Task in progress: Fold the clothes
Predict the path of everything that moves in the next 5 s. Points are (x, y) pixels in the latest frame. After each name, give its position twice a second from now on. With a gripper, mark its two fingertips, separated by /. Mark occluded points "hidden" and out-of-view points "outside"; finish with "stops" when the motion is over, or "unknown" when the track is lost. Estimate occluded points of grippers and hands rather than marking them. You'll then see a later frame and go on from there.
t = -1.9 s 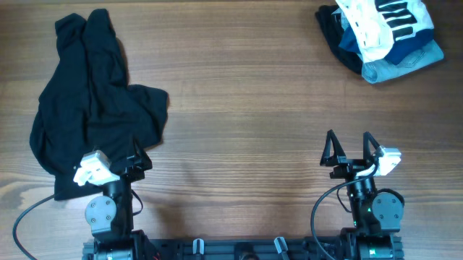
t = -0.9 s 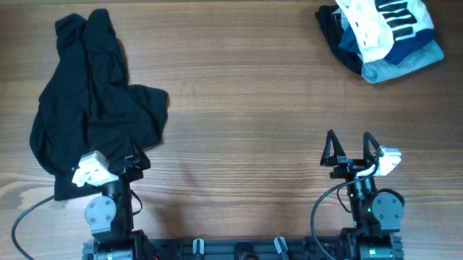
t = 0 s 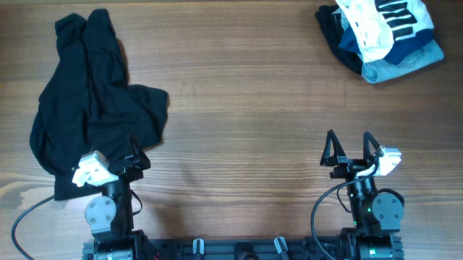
black shirt: (92, 110) (92, 110) (92, 110) (92, 110) (92, 110) (94, 106) (143, 75) (190, 74) (199, 76) stops
robot's left gripper: (95, 146)/(129, 133) (94, 146)/(129, 133) (107, 137)/(142, 129) (129, 137)/(158, 123) (127, 169)/(145, 160) (126, 151)/(126, 151) (221, 80)/(221, 80) (276, 62)/(291, 67) (166, 66)/(197, 58) (118, 82)/(152, 72) (123, 84)/(156, 76)
robot's right gripper: (331, 131)/(364, 133) (332, 131)/(365, 131) (324, 109)/(359, 105) (293, 88)/(319, 88) (292, 91)/(318, 93) (293, 92)/(319, 93) (306, 87)/(330, 91) (334, 81)/(353, 86) (267, 93)/(296, 85) (260, 110)/(285, 108) (277, 107)/(281, 107)

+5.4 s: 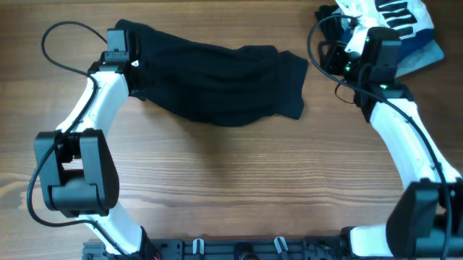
black shirt: (201, 76) (201, 76) (201, 76) (201, 76) (201, 76) (203, 76) (210, 78) (218, 80) (220, 81) (224, 87) (229, 91)
robot's left gripper: (122, 83)/(155, 74) (119, 84)/(150, 77) (112, 78)/(113, 78) (97, 63)/(97, 63) (91, 68)/(94, 67) (91, 73)/(102, 67) (127, 83)/(139, 79) (134, 89)/(150, 83) (143, 94)/(148, 92) (139, 101)/(139, 101) (145, 74)/(145, 74)
robot's right gripper: (317, 47)/(329, 49) (260, 85)/(281, 83) (261, 97)/(279, 96) (242, 118)/(259, 113) (243, 114)/(261, 110) (267, 116)/(267, 116) (298, 87)/(298, 87) (325, 84)/(326, 84) (322, 84)/(322, 84) (315, 89)/(316, 89) (314, 89)/(315, 89)

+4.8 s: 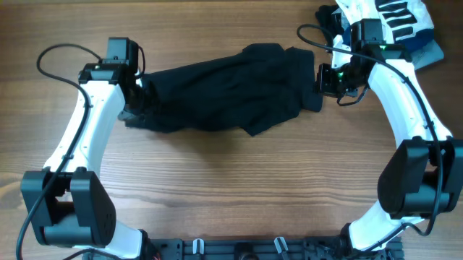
black shirt: (228, 92) (231, 90) (234, 87) (234, 87) (234, 87) (227, 99) (224, 103) (223, 103) (223, 104) (223, 104) (219, 92)
robot's left gripper: (149, 108)/(149, 108) (130, 66)/(161, 53) (127, 109)/(151, 94) (135, 99)/(153, 84) (144, 84)/(144, 84) (135, 112)/(139, 110) (141, 141)/(153, 134) (124, 154)/(140, 144) (131, 152)/(144, 143) (137, 147)/(137, 147) (119, 76)/(119, 76)
robot's right gripper: (314, 89)/(315, 89) (314, 89)/(315, 90) (314, 87)/(316, 88) (311, 87)/(313, 87) (311, 86)/(313, 86) (304, 88)/(306, 89) (297, 90)/(301, 90) (294, 89)/(303, 89) (294, 89)/(304, 89) (294, 89)/(304, 89) (289, 97)/(300, 98)

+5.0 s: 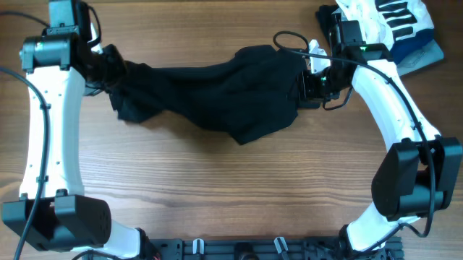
black shirt: (220, 92) (206, 91) (197, 90) (197, 92) (197, 114) (212, 113) (213, 112) (214, 111) (215, 109) (223, 101) (242, 94)
robot's left gripper: (118, 76)/(118, 76) (99, 59)/(99, 59) (98, 63)/(98, 63) (96, 62)/(96, 62) (73, 70)/(73, 70) (120, 76)/(120, 75) (135, 77)/(135, 77) (135, 78)/(135, 78) (119, 83)/(146, 75) (112, 66)/(150, 58) (136, 69)/(168, 62)
robot's right gripper: (289, 96)/(300, 96) (264, 129)/(277, 127) (244, 132)/(259, 128) (276, 101)/(276, 101) (323, 87)/(324, 87) (288, 87)/(288, 87) (274, 93)/(293, 91) (280, 103)/(293, 103) (290, 79)/(290, 79) (296, 40)/(296, 40) (346, 38)/(346, 38)

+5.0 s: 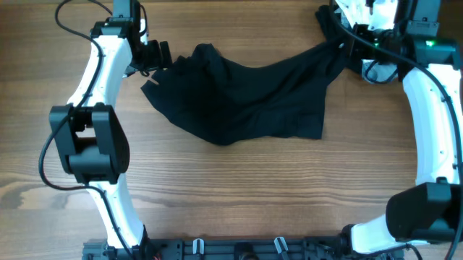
black shirt: (243, 94) (242, 95) (239, 98) (237, 100) (235, 100) (234, 100) (234, 100) (231, 95) (223, 83) (219, 76) (220, 76)
robot's left gripper: (138, 69)/(169, 62) (162, 101)/(173, 98) (148, 115)/(151, 113) (122, 138)/(122, 138) (150, 68)/(173, 64) (174, 61)/(193, 61) (188, 65)/(205, 65) (189, 66)/(198, 65) (177, 49)/(178, 49) (73, 10)/(74, 10) outside
robot's right gripper: (345, 39)/(345, 39) (343, 40)/(343, 40) (343, 41)/(343, 41) (343, 41)/(343, 41) (343, 41)/(343, 41) (342, 43)/(342, 43) (342, 43)/(343, 43) (340, 45)/(340, 45) (339, 45)/(339, 45) (380, 15)/(380, 15) (457, 51)/(457, 51)

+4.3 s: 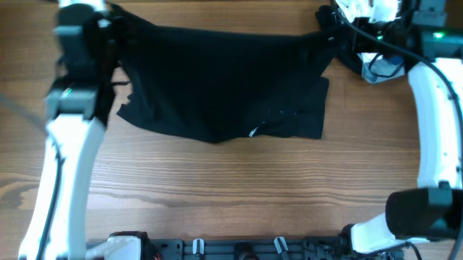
black shirt: (218, 77) (219, 76) (220, 76) (225, 72) (232, 64) (237, 54) (229, 71) (219, 32) (230, 36) (231, 60) (233, 86)
robot's left gripper: (113, 10)/(113, 10) (16, 42)/(16, 42) (22, 37)/(23, 37) outside (109, 39)/(109, 38) (87, 27)/(87, 27) (37, 28)/(37, 28) outside (108, 13)/(108, 13) (117, 78)/(118, 78) (132, 136)/(133, 136)
robot's right gripper: (346, 30)/(347, 30) (423, 30)/(423, 30) (431, 14)/(431, 14) outside outside outside outside outside outside (324, 43)/(324, 43) (328, 103)/(328, 103)

